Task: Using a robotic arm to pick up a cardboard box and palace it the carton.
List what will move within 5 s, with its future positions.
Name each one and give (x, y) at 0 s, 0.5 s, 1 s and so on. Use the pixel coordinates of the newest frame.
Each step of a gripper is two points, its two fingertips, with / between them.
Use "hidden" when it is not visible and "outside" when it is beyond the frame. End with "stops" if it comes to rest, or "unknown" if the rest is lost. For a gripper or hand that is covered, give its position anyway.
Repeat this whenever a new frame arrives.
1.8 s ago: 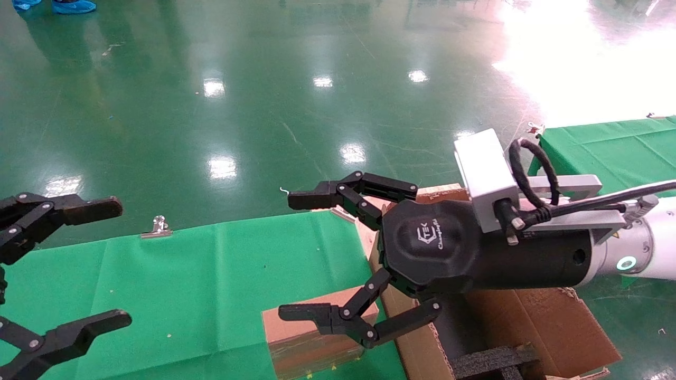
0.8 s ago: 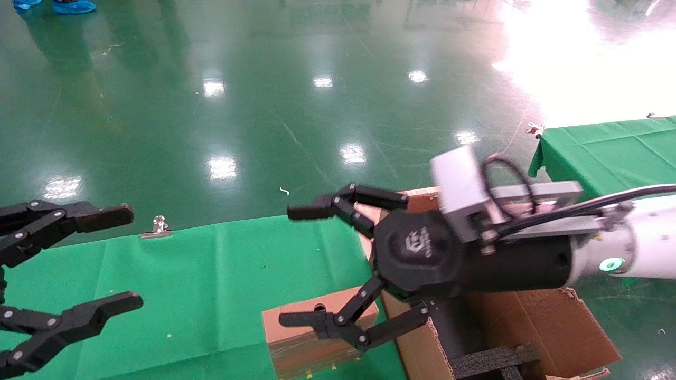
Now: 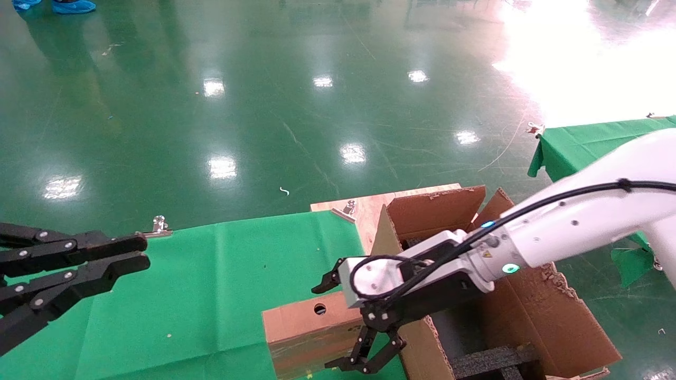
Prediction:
small brown cardboard box: (319, 334) (319, 334) (319, 334) (319, 336) (320, 339) (313, 287) (302, 203) (341, 199) (436, 209) (514, 221) (514, 223)
robot's left gripper: (62, 285)/(60, 262) (63, 276)/(62, 270) (62, 281)/(61, 266) (57, 301)/(54, 250) (42, 328)/(38, 235) (33, 339)/(30, 230) stops
robot's right gripper: (326, 361)/(315, 301) (333, 357)/(313, 305) (335, 353)/(313, 304) (332, 350)/(312, 308) (325, 344)/(313, 318) (312, 297)/(305, 280) (305, 212)/(297, 193) (353, 193)/(346, 175) (453, 189)/(449, 172) (518, 214)/(515, 198) (523, 218)/(521, 202)

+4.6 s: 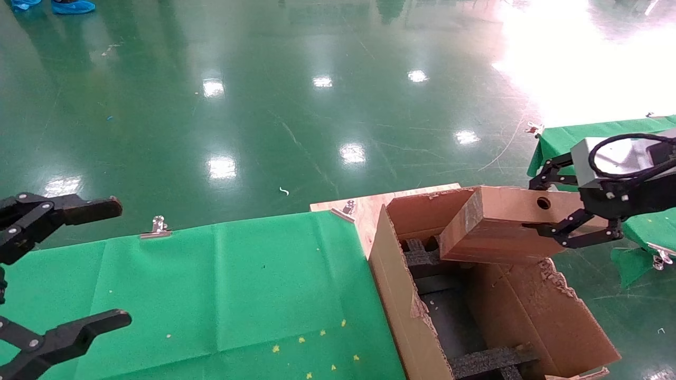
small brown cardboard box: (518, 225) (513, 223) (528, 243) (551, 252) (553, 263) (533, 288) (537, 274) (536, 274) (533, 276) (527, 281) (520, 287)
robot's right gripper: (522, 217)/(519, 201) (521, 217)/(520, 201) (528, 225)/(532, 213) (552, 233)/(562, 226) (553, 236)/(565, 232) (534, 255)/(544, 252) (534, 248)/(545, 245) (534, 245)/(545, 242) (531, 252)/(542, 249) (524, 257)/(534, 254) (519, 264)/(527, 261)

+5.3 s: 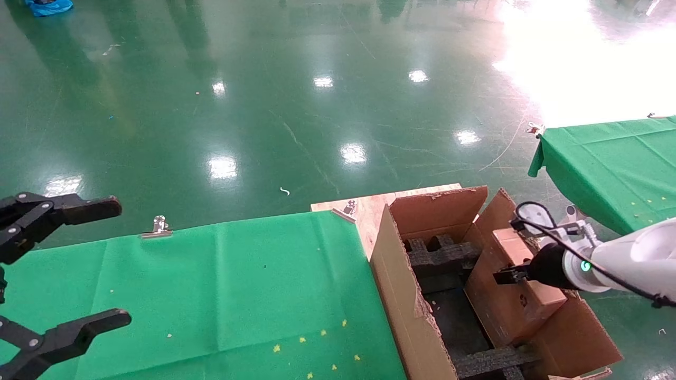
small brown cardboard box: (513, 289) (512, 297) (508, 303) (506, 304) (503, 304) (495, 306) (486, 308) stops
robot's right gripper: (514, 268)/(523, 264) (510, 284)/(519, 280) (504, 298)/(512, 295) (500, 301)/(508, 298) (498, 297)/(511, 292) (495, 283)/(519, 273) (461, 212)/(492, 196) (404, 154)/(436, 132) (401, 157)/(433, 135) (385, 193)/(414, 171) (345, 236)/(371, 209)

